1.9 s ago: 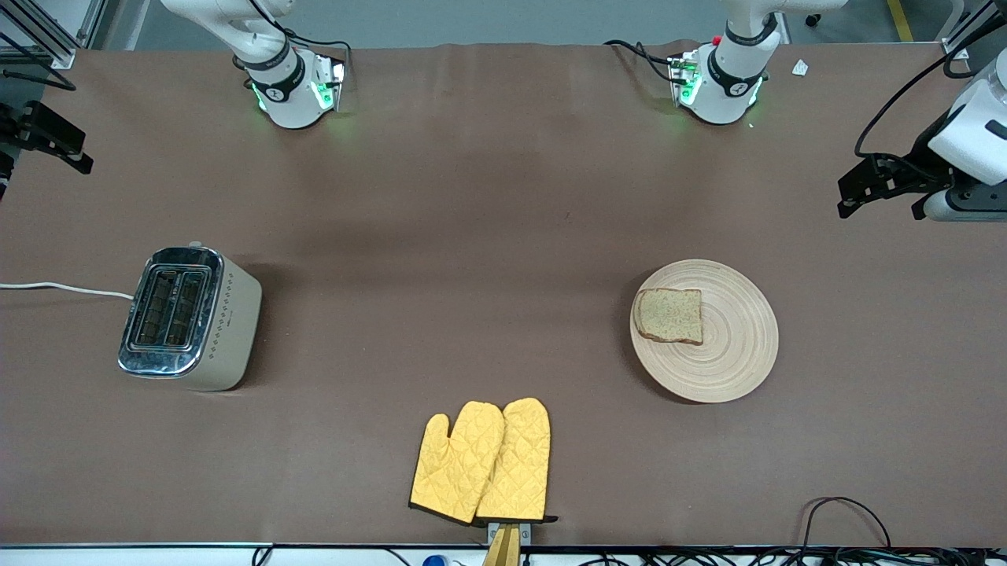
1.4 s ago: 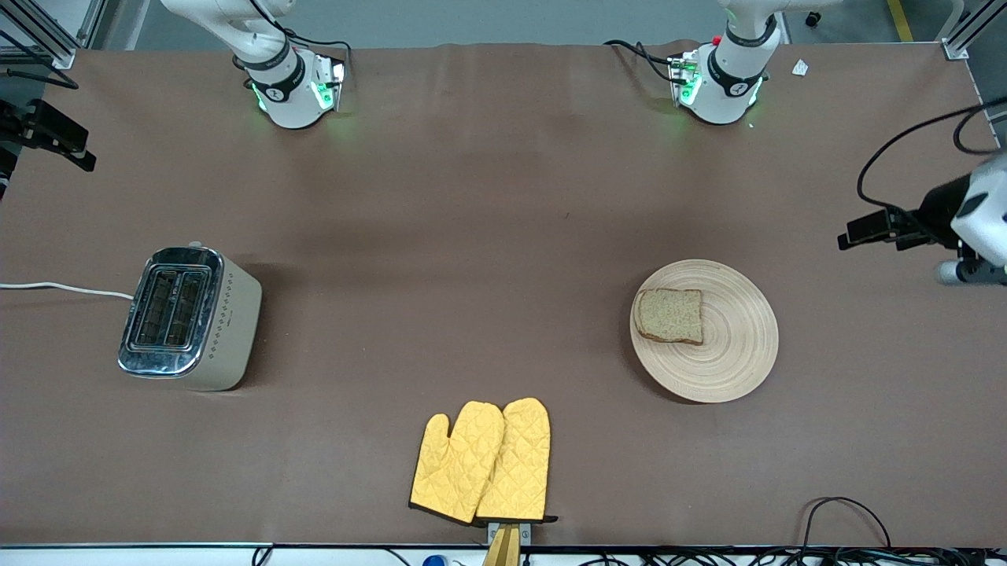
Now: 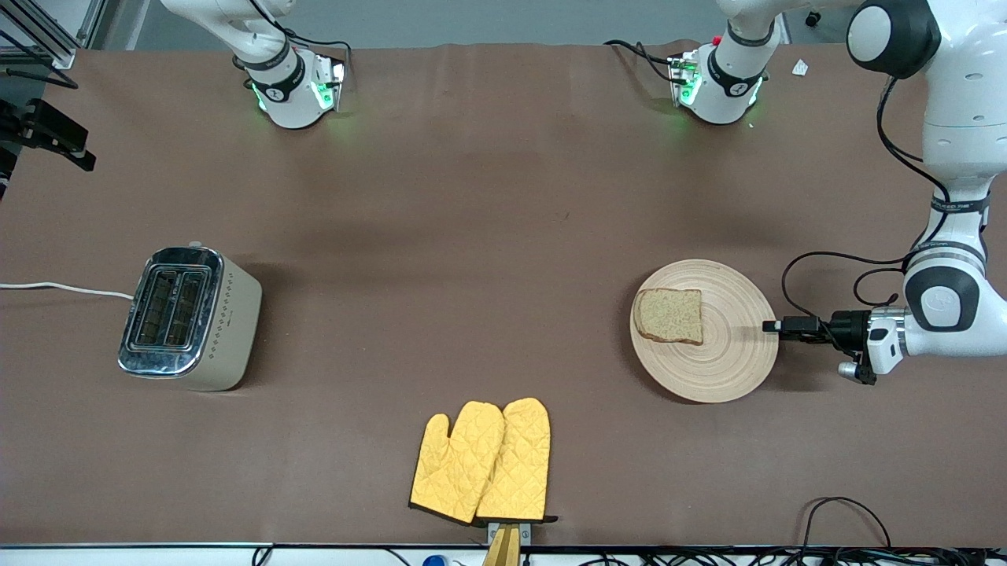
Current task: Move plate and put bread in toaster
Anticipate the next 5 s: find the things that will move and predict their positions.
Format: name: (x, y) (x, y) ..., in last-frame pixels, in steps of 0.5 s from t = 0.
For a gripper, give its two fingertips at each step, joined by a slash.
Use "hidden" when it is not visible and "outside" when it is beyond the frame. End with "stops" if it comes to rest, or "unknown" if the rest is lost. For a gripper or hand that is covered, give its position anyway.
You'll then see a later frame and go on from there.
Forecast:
round wooden plate: (703, 330) (703, 330) (692, 329) (639, 327) (541, 326) (443, 326) (401, 320) (388, 313) stops
slice of bread: (670, 316) (669, 316) (658, 313) (606, 310) (509, 312) (413, 314) (371, 309) (359, 302) stops
robot's left gripper: (763, 327)/(778, 334) (757, 328)/(764, 332) (755, 331)/(757, 332) (707, 331)/(708, 332) (611, 348)/(612, 348) (491, 324)/(494, 324) (449, 302)/(452, 303) (437, 299)/(439, 300) (434, 301)/(443, 304) (462, 327)/(487, 335) (561, 352)/(589, 362)
robot's right gripper: (17, 165)/(91, 165) (17, 165)/(91, 165) (18, 165)/(91, 165) (18, 165)/(91, 165) (17, 165)/(91, 165) (15, 164)/(89, 165) (15, 164)/(89, 165) (16, 163)/(90, 164) (21, 164)/(94, 164) (45, 167)/(114, 165) (153, 203)/(212, 204)

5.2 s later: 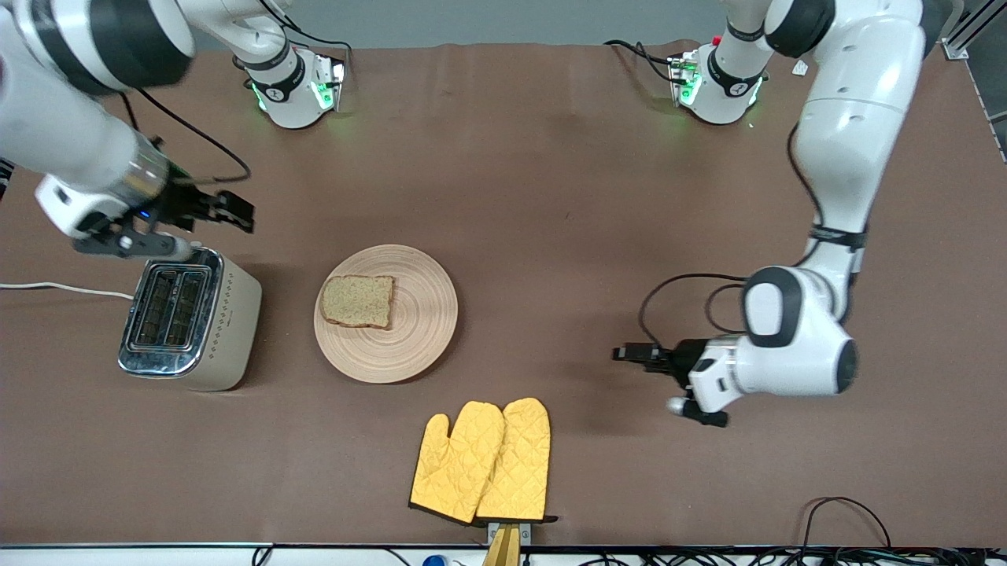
robot's left gripper: (616, 353)/(646, 365) (718, 334)/(761, 350) (779, 308)/(836, 320) (836, 270)/(901, 270) (825, 248)/(891, 249) (832, 235)/(899, 235) (848, 232)/(916, 231) (862, 229)/(932, 230) stops
robot's right gripper: (197, 228)/(252, 229) (261, 280)/(309, 281) (290, 286)/(333, 287) (303, 290)/(345, 292) (312, 296)/(352, 300) (317, 298)/(346, 301) (319, 300)/(344, 302) stops

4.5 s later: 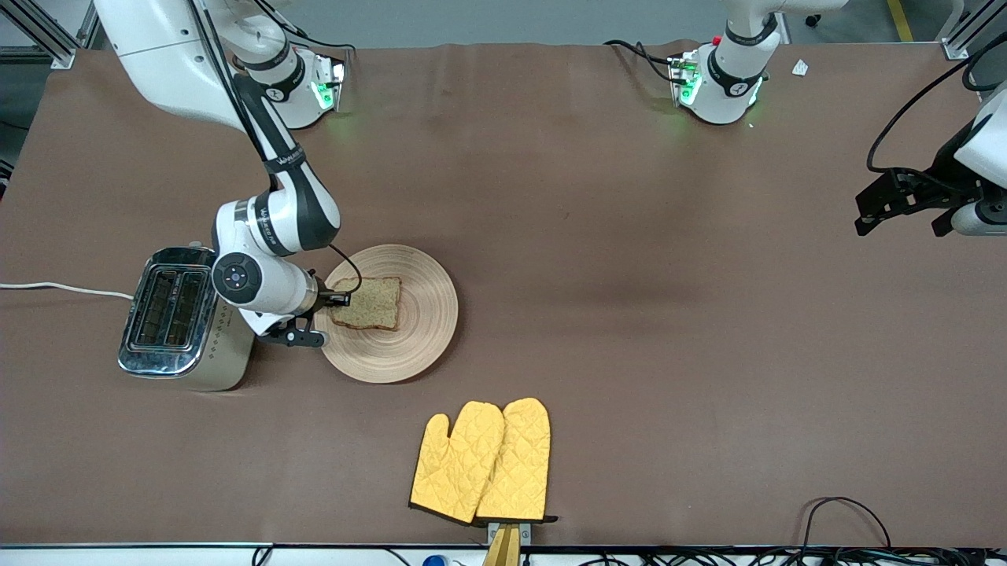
slice of bread: (367, 303) (367, 303) (367, 303) (367, 303) (367, 303) (367, 303) (355, 297) (337, 288) (314, 287) (247, 283) (170, 271)
robot's right gripper: (324, 300)/(341, 302) (326, 300)/(340, 301) (327, 300)/(340, 301) (328, 300)/(338, 301) (330, 301)/(335, 301) (332, 301)/(333, 301) (327, 294)/(328, 294) (303, 279)/(304, 279) (288, 269)/(289, 269) (217, 256)/(218, 257) (151, 262)/(153, 263)

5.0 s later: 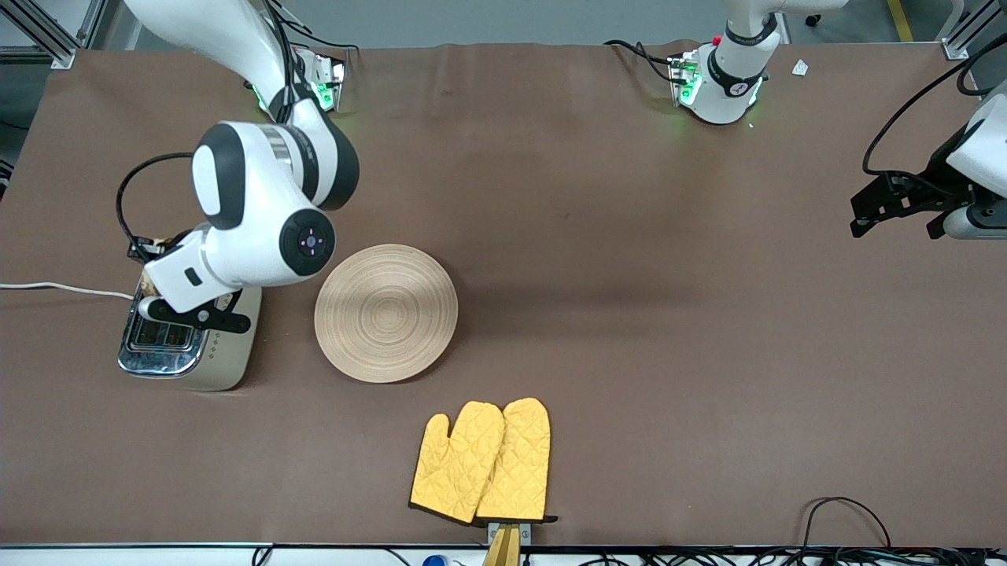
slice of bread: (170, 270) (161, 279) (153, 288) (148, 294) (156, 295) (163, 297) (168, 304) (173, 310) stops
robot's right gripper: (151, 263)/(153, 263) (123, 276)/(124, 277) (125, 284)/(127, 284) (120, 290)/(122, 290) (130, 288)/(132, 289) (144, 293)/(146, 294) (157, 303)/(177, 306) (160, 300)/(209, 307) (208, 279)/(267, 289) (219, 228)/(283, 237) (136, 190)/(203, 203)

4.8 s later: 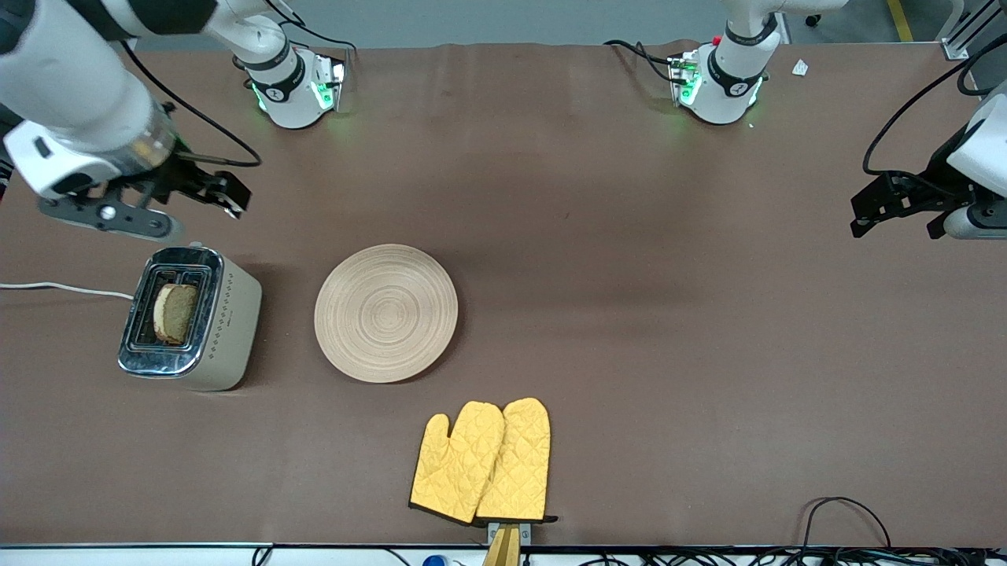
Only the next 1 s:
robot's right gripper: (172, 199)/(238, 213) (101, 188)/(166, 197) (51, 186)/(117, 190)

